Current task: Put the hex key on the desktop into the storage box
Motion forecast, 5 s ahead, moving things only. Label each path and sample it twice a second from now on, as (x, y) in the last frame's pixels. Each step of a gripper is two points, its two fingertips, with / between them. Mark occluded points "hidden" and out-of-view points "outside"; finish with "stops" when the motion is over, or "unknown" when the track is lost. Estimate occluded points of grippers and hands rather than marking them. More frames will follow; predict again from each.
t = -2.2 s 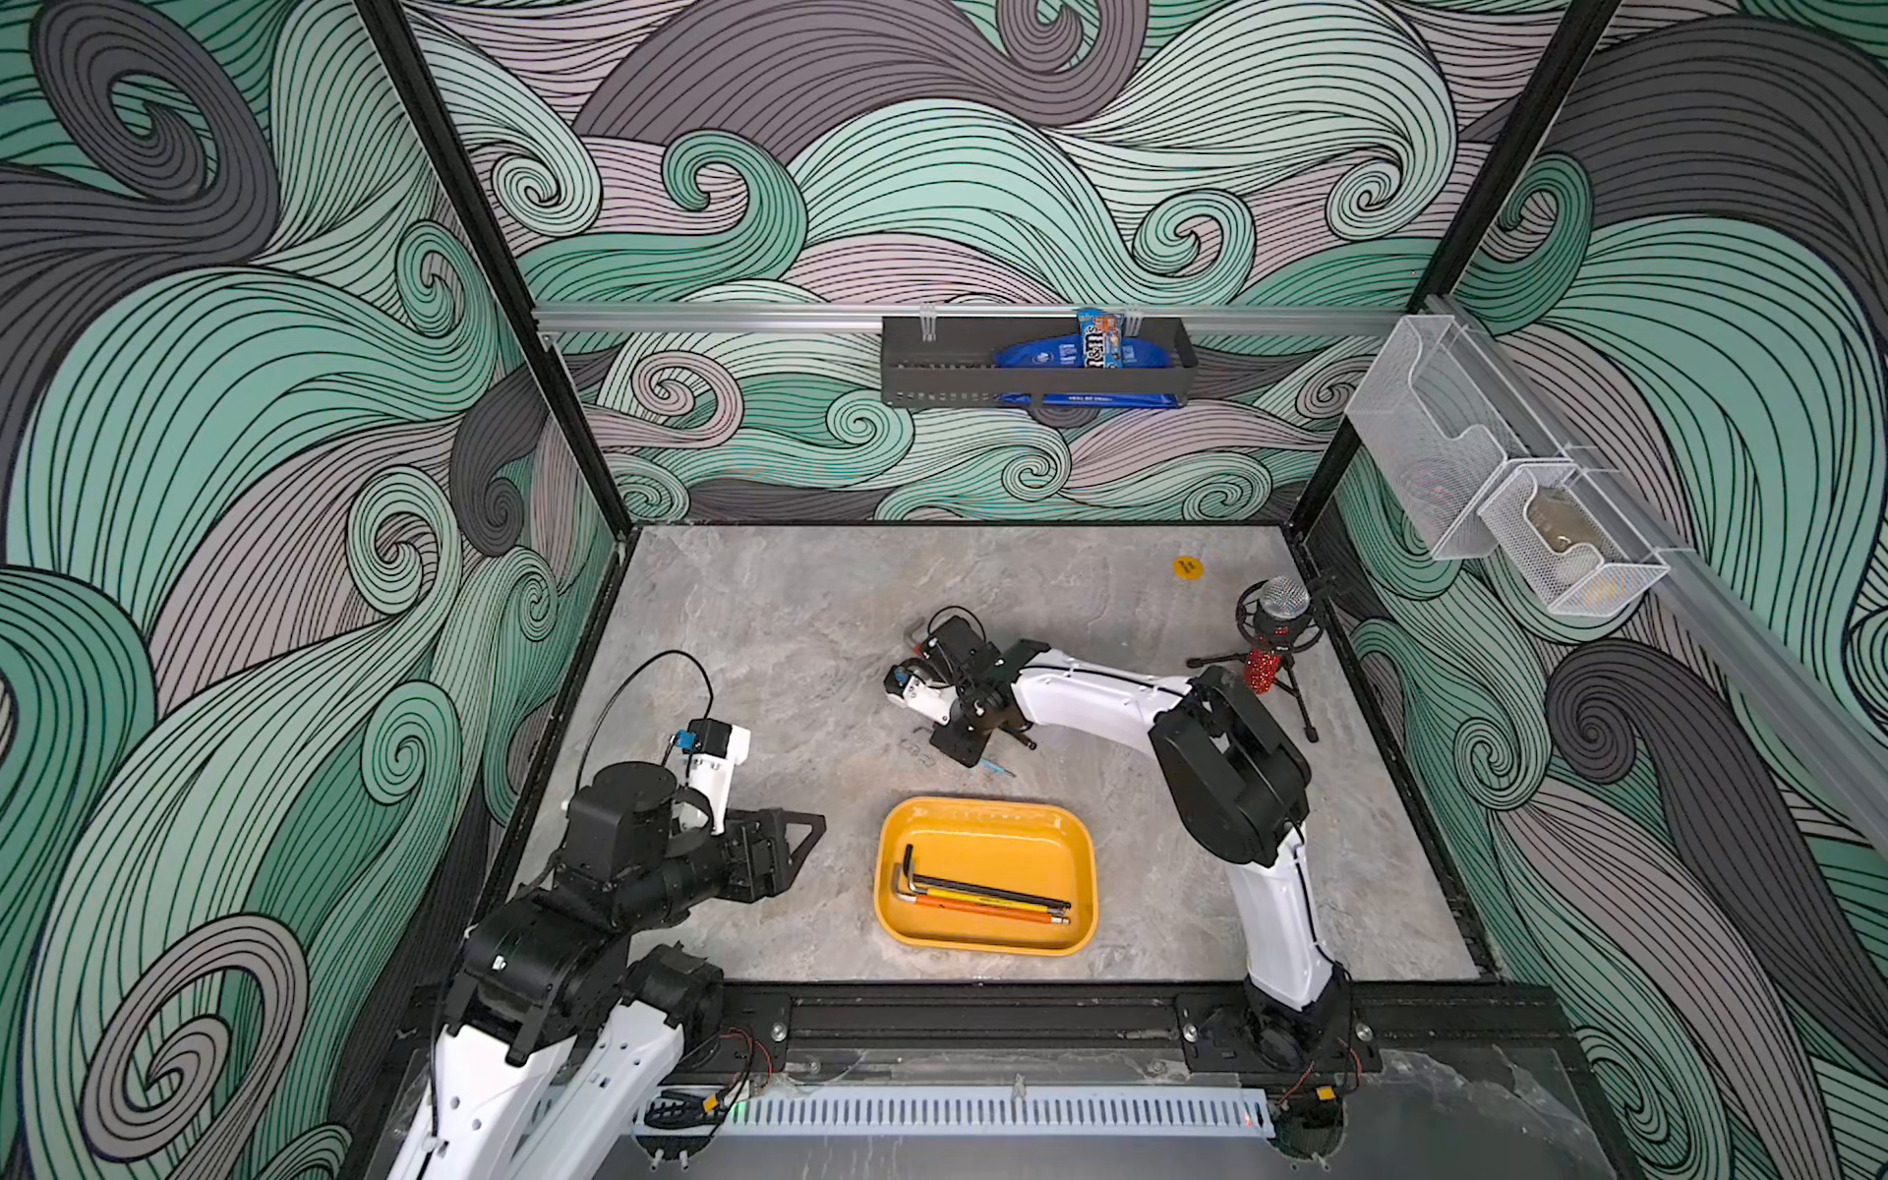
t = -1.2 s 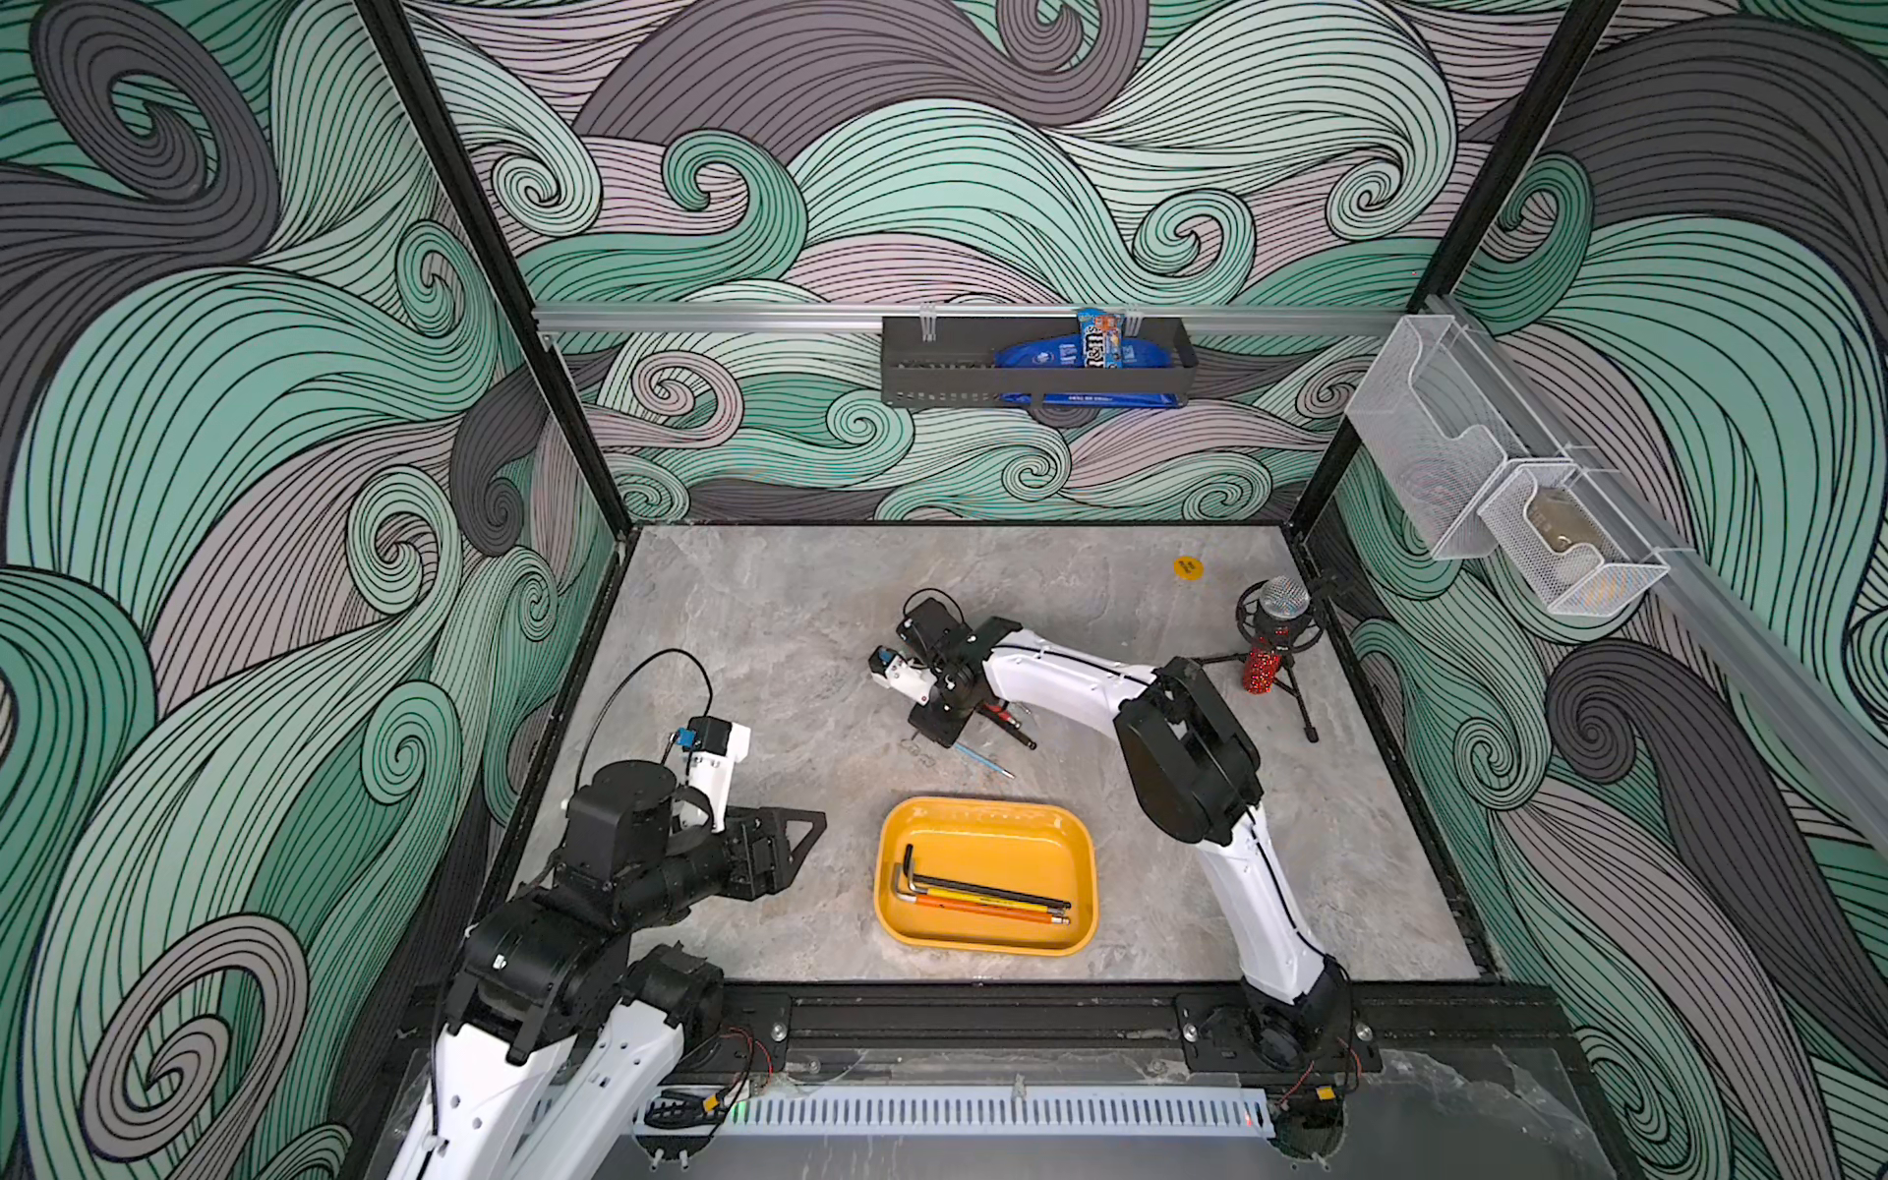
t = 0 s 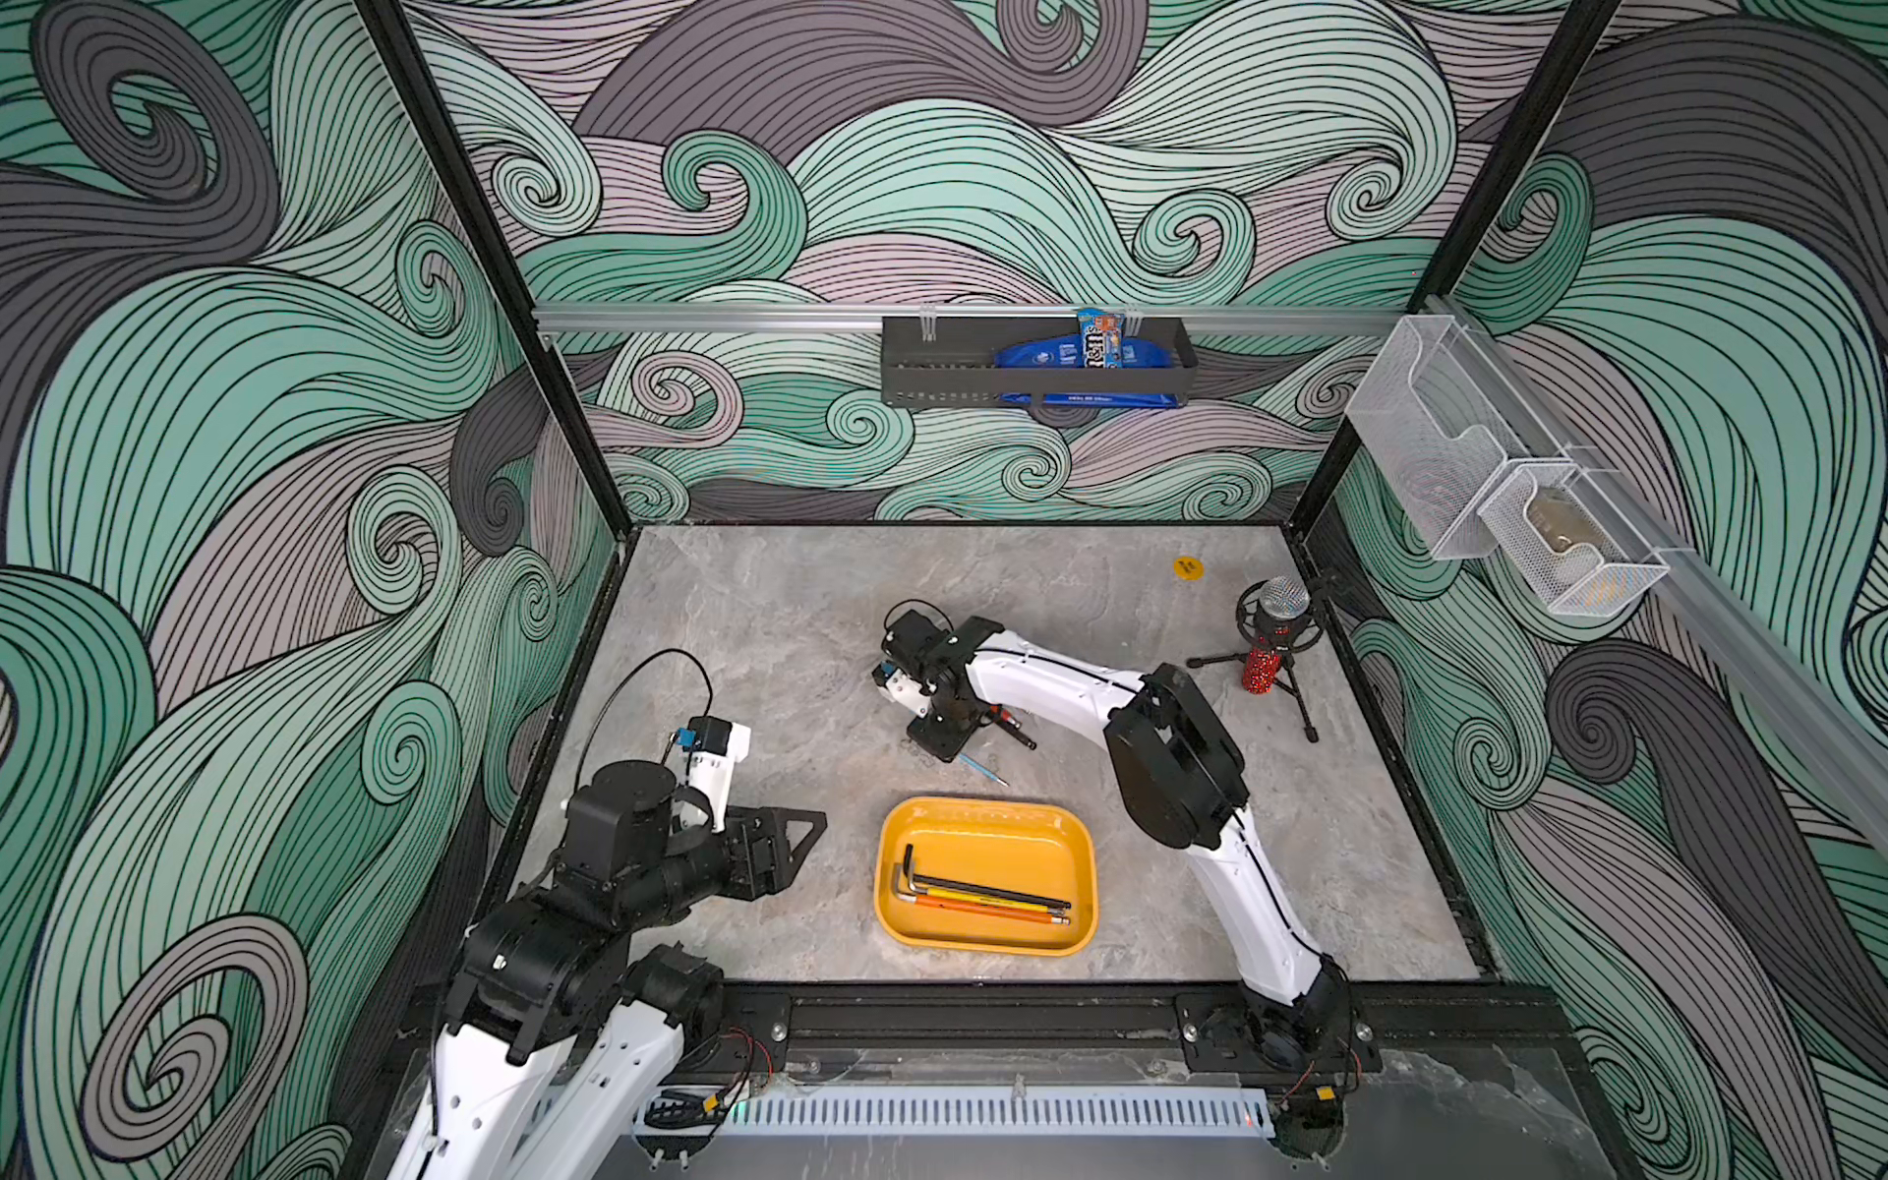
light blue hex key: (956, 758) (962, 758) (980, 756) (989, 746) (1014, 765) (1034, 786) (1027, 782) (1018, 777) (999, 760) (985, 749) (985, 749)
right gripper: (932, 755)/(944, 740) (932, 755)/(940, 740) (949, 750)/(955, 738) (970, 741)/(976, 729) (1008, 764)/(1014, 752) (1034, 792)/(1040, 780) (1024, 791)/(1030, 779) (1015, 785)/(1021, 773) (994, 766)/(1000, 754) (980, 756)/(989, 740) (980, 757)/(991, 739)

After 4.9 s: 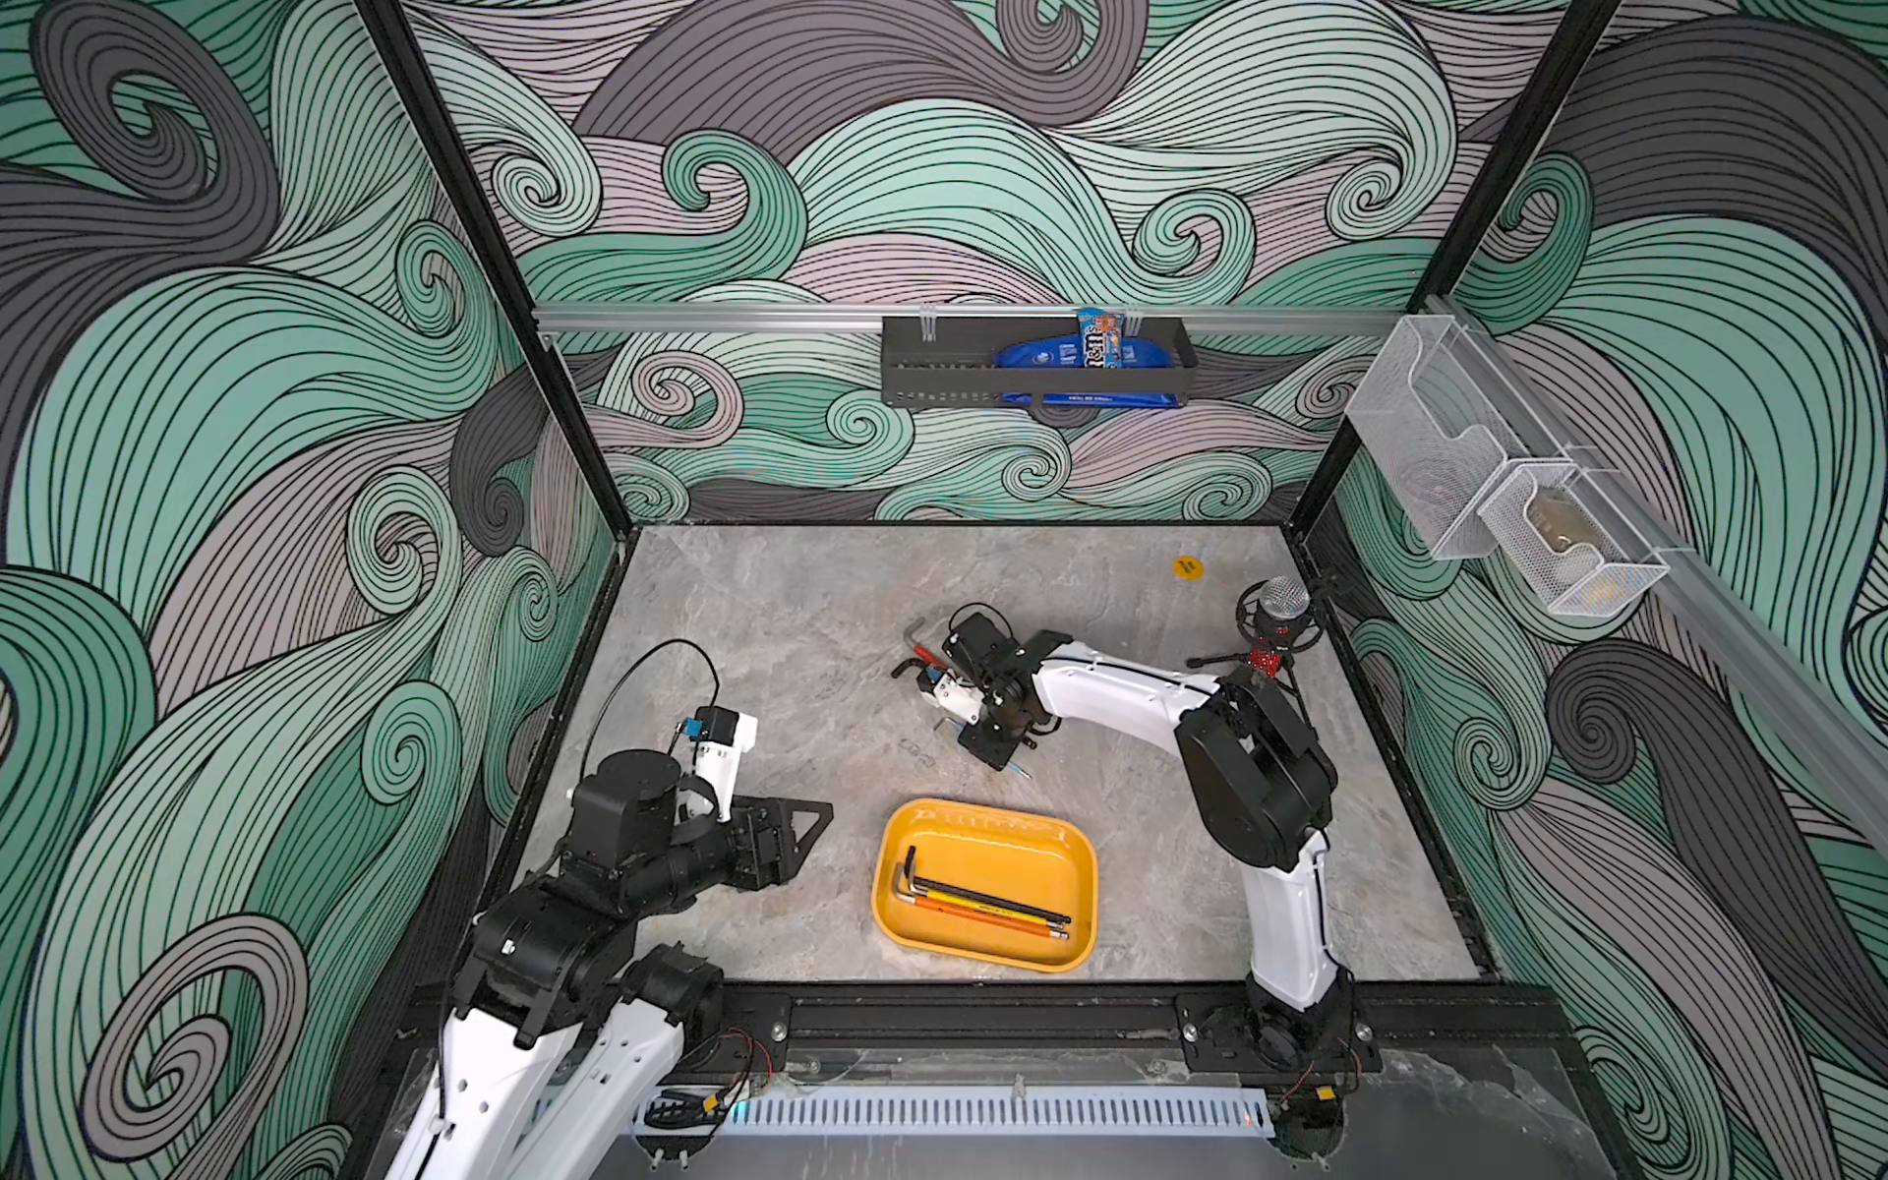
right gripper: (982, 758)/(994, 740) (962, 746)/(973, 729) (953, 743)/(964, 726) (953, 740)/(962, 726) (959, 740)/(965, 726) (962, 737)/(968, 726) (956, 737)/(965, 723) (953, 735)/(963, 719) (955, 728)/(966, 711) (959, 718)/(974, 699) (973, 712)/(991, 691)

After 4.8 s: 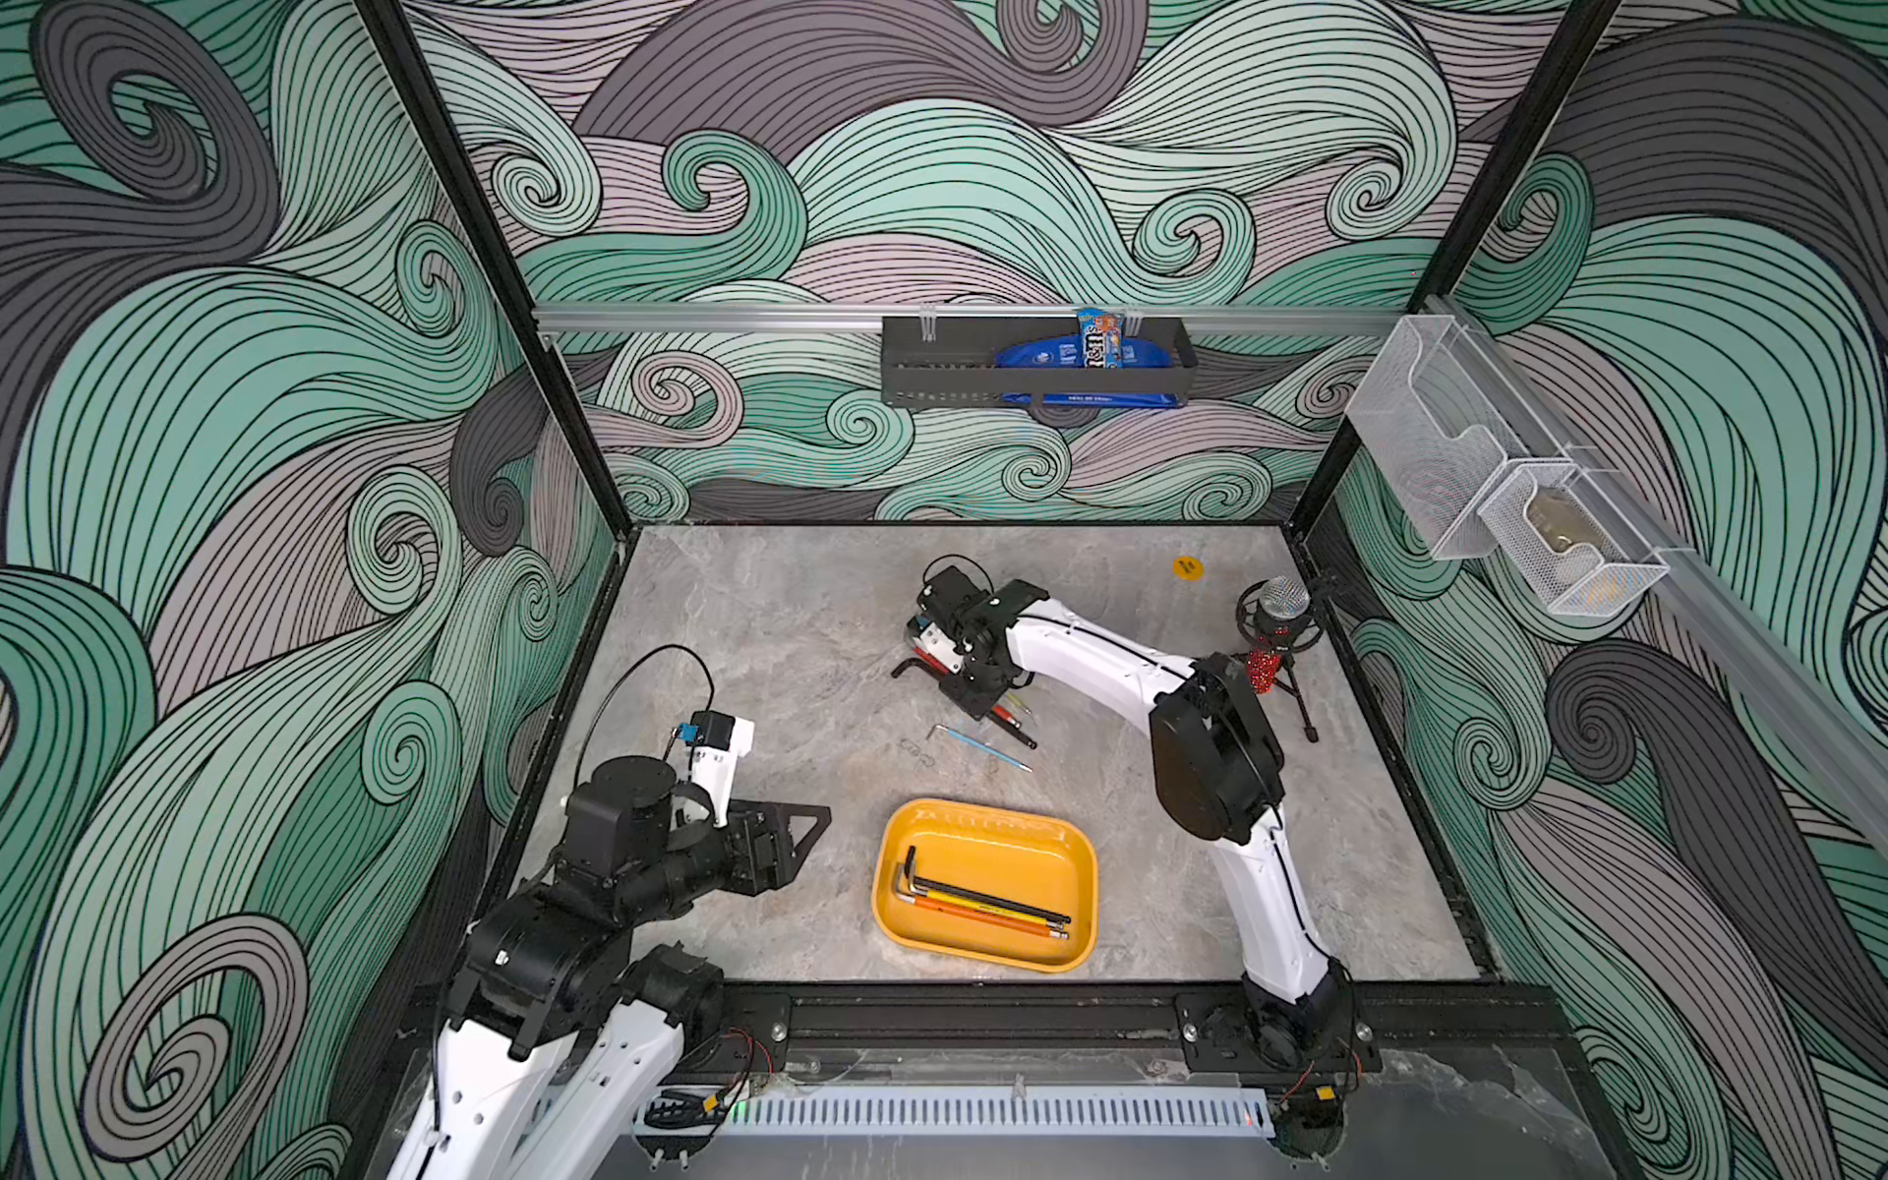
light blue hex key: (982, 746) (982, 746) (982, 746) (982, 746) (982, 746) (982, 748) (981, 751) (978, 752) (975, 747) (972, 738) (983, 817)
left gripper: (832, 805)/(829, 820) (845, 792)/(847, 807) (893, 755)/(884, 773) (957, 730)/(934, 751) (984, 740)/(961, 762) (984, 743)/(968, 763) (977, 743)/(967, 758) (970, 743)/(963, 755) (966, 738)/(960, 750) (963, 731)/(957, 743) (967, 806)/(961, 818)
right gripper: (962, 711)/(979, 690) (990, 713)/(1008, 693) (1040, 712)/(1058, 693) (1102, 723)/(1115, 704) (1137, 747)/(1145, 726) (1145, 762)/(1151, 742) stops

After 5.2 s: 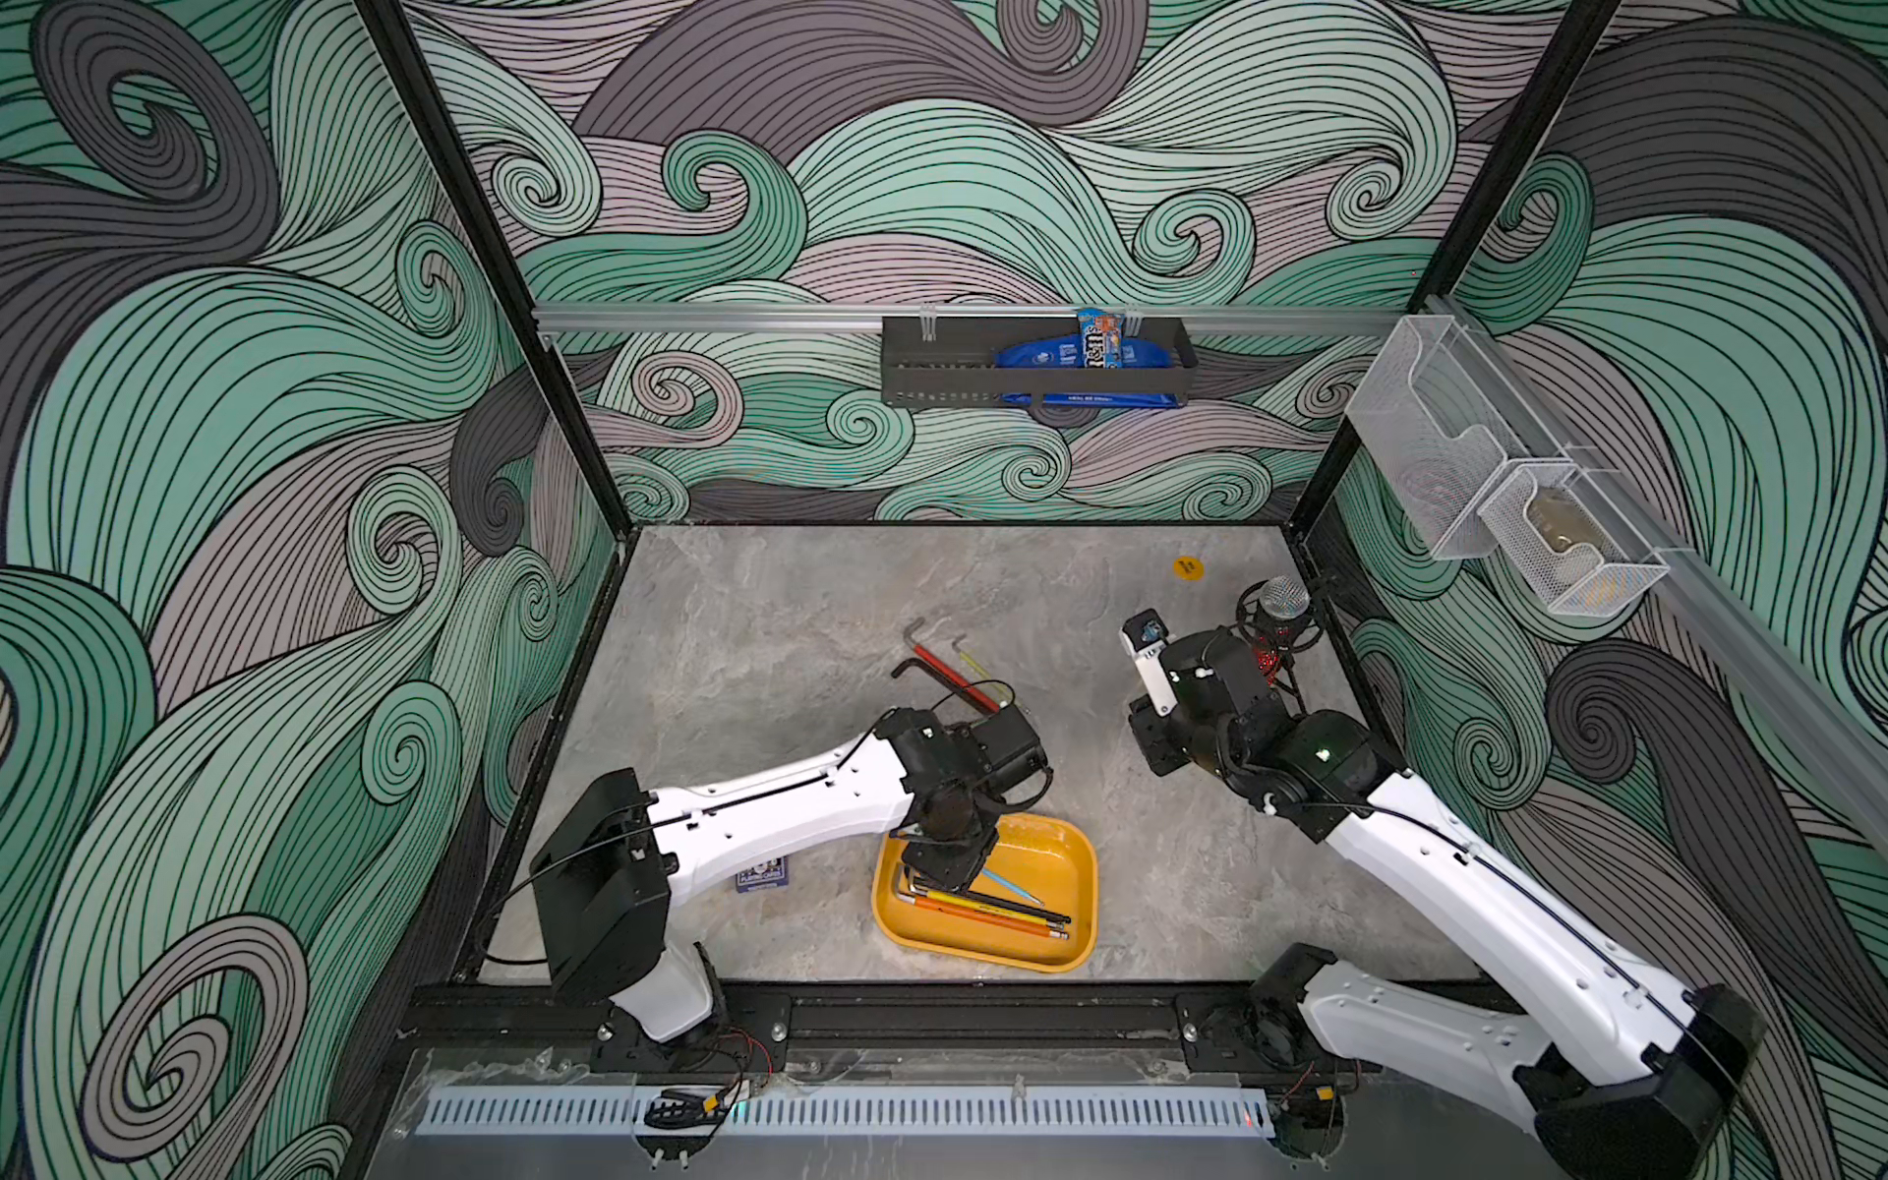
left gripper: (971, 858)/(965, 870) (979, 861)/(973, 873) (985, 858)/(976, 873) (997, 824)/(978, 850) (952, 776)/(934, 803) (845, 742)/(834, 765) (824, 760)/(827, 781) stops
right gripper: (1145, 770)/(1151, 749) (1148, 770)/(1153, 749) (1139, 773)/(1145, 752) (1112, 741)/(1120, 717) (1065, 710)/(1080, 687) (994, 708)/(1015, 688) (953, 711)/(971, 690) (948, 711)/(963, 690) (946, 705)/(955, 690) stops

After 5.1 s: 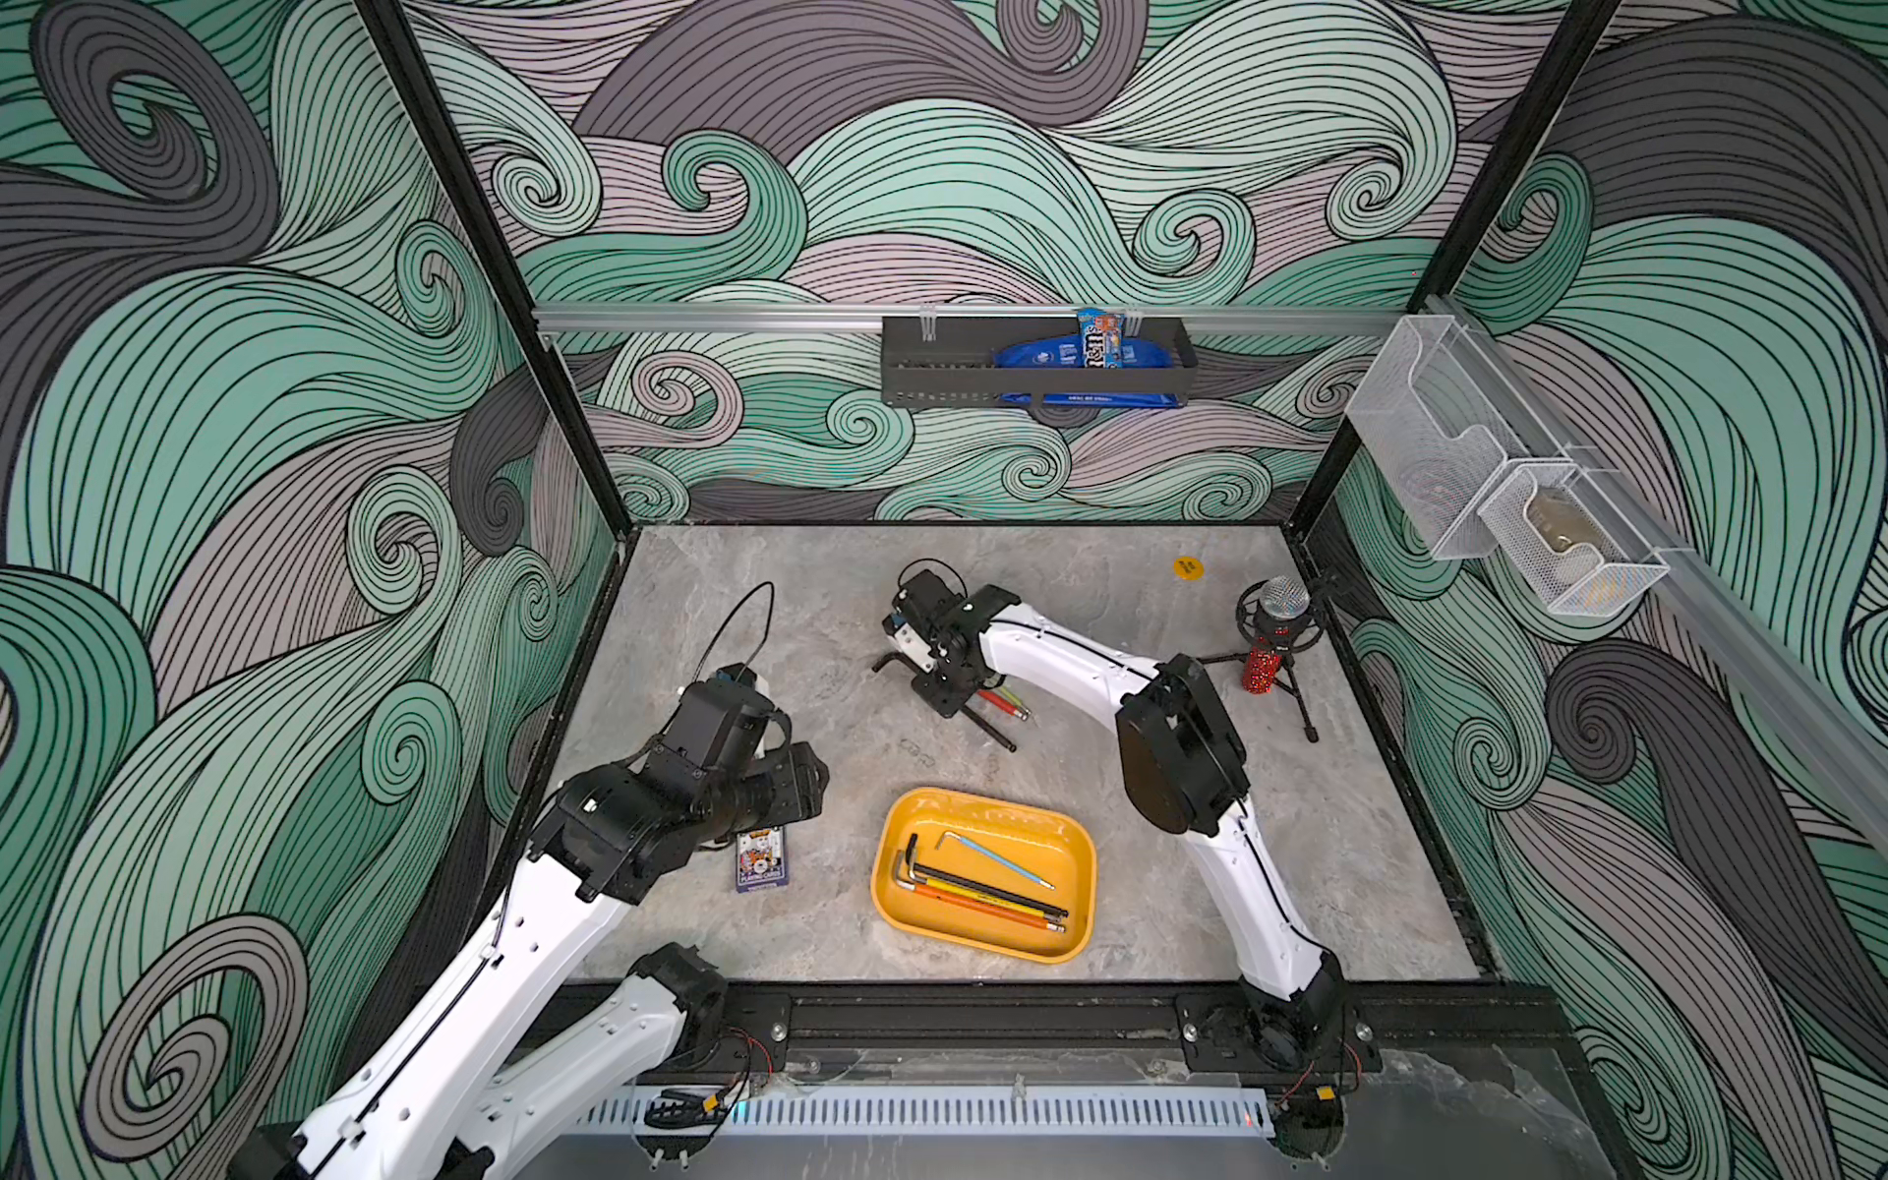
large black hex key: (947, 699) (965, 690) (987, 812) (991, 856) stops
left gripper: (823, 761)/(826, 782) (823, 737)/(826, 758) (823, 718)/(826, 739) (820, 717)/(823, 737) (817, 717)/(820, 737) (820, 717)/(823, 738) (817, 722)/(820, 742) (818, 736)/(820, 756) (820, 744)/(820, 764) (817, 752)/(817, 770) (814, 758)/(814, 776)
right gripper: (932, 699)/(941, 687) (962, 696)/(971, 684) (989, 823)/(998, 811) (997, 868)/(1003, 853) (989, 870)/(995, 855) (981, 869)/(991, 846) (975, 825)/(990, 802) (980, 704)/(999, 684) (963, 696)/(984, 675) (944, 686)/(965, 664) (941, 687)/(962, 664)

